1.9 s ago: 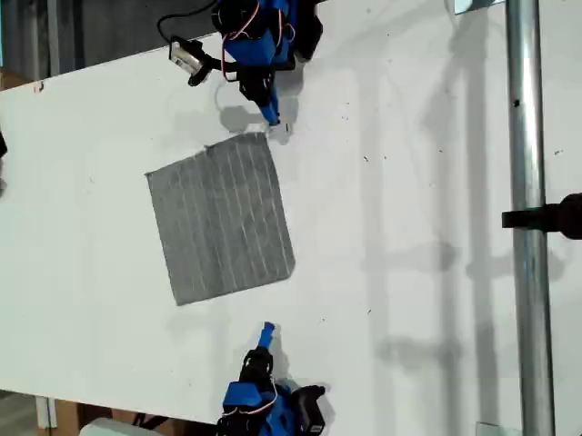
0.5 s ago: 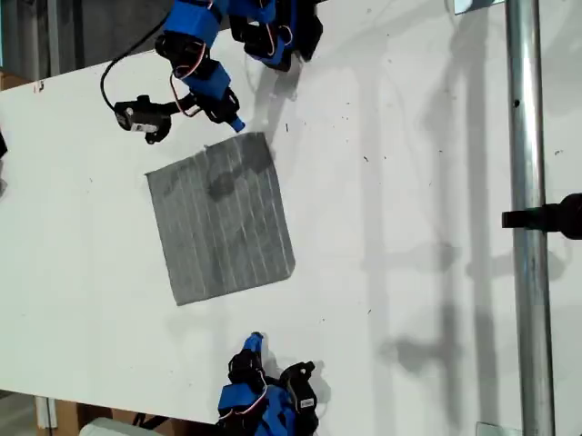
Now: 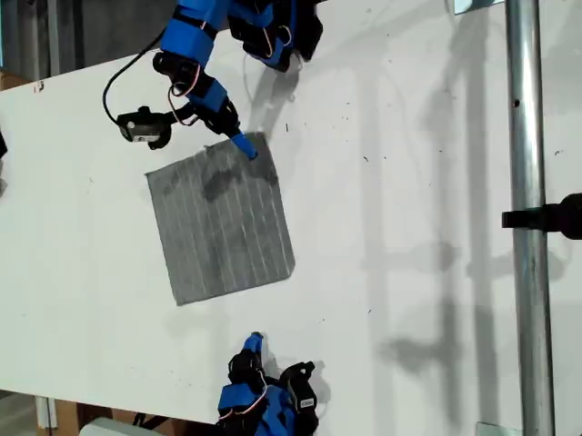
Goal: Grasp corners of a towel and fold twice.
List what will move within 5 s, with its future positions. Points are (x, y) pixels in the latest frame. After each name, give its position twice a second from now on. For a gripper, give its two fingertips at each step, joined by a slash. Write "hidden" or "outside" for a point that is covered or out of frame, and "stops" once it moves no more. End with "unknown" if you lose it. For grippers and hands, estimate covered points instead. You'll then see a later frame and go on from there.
gray striped towel: (221, 218) (221, 218) (221, 217) (223, 213) (223, 213) (223, 213) (223, 213) (223, 213) (218, 216) (222, 218) (245, 218)
robot's left gripper: (258, 334)/(258, 334) (258, 334)/(258, 334) (258, 334)/(258, 334) (258, 334)/(258, 334) (254, 337)/(254, 336) (255, 282)/(256, 282) (265, 258)/(283, 241) (275, 255)/(289, 239) (272, 260)/(281, 248) (279, 262)/(280, 261) (283, 257)/(283, 257)
robot's right gripper: (238, 129)/(225, 102) (250, 137)/(239, 111) (253, 132)/(248, 117) (254, 135)/(254, 135) (253, 137)/(253, 137) (253, 138)/(253, 137) (253, 138)/(253, 138) (252, 138)/(252, 138) (250, 138)/(250, 137) (245, 134)/(245, 134) (272, 146)/(272, 146)

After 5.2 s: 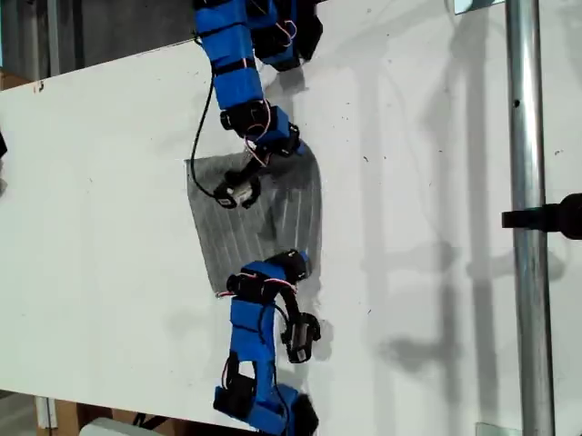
gray striped towel: (257, 218) (244, 220) (228, 218) (216, 218) (225, 221) (228, 222) (229, 223) (229, 223) (229, 223) (233, 204) (238, 180)
robot's left gripper: (299, 258)/(300, 258) (263, 259)/(263, 258) (214, 271)/(214, 270) (205, 277)/(205, 276) (231, 282)/(231, 281) (241, 285)/(247, 272) (224, 309)/(228, 286) (245, 322)/(245, 320) (246, 329)/(246, 329) stops
robot's right gripper: (297, 149)/(297, 149) (241, 158)/(241, 158) (179, 169)/(179, 168) (170, 171)/(170, 170) (210, 164)/(210, 164) (222, 150)/(219, 135) (197, 116)/(199, 95) (206, 100)/(214, 72) (212, 136)/(214, 106) (219, 183)/(214, 165) (226, 122)/(226, 121)

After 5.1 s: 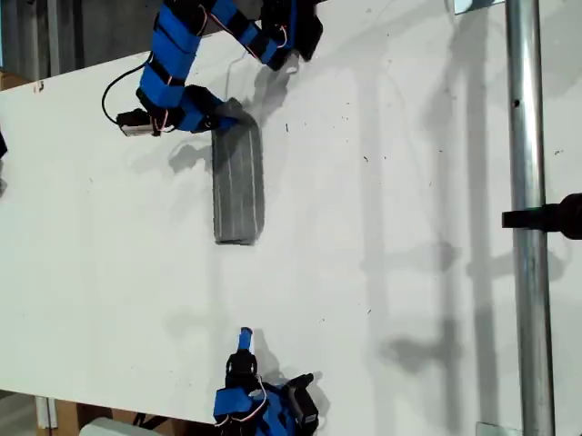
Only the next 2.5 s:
gray striped towel: (238, 176) (238, 195) (236, 214) (236, 220) stops
robot's left gripper: (245, 329)/(245, 329) (245, 329)/(245, 329) (245, 329)/(245, 329) (245, 329)/(245, 329) (246, 323)/(246, 323) (261, 335)/(261, 335)
robot's right gripper: (231, 117)/(230, 116) (213, 173)/(213, 172) (222, 215)/(222, 214) (191, 220)/(191, 210) (226, 136)/(226, 136) (250, 114)/(250, 114)

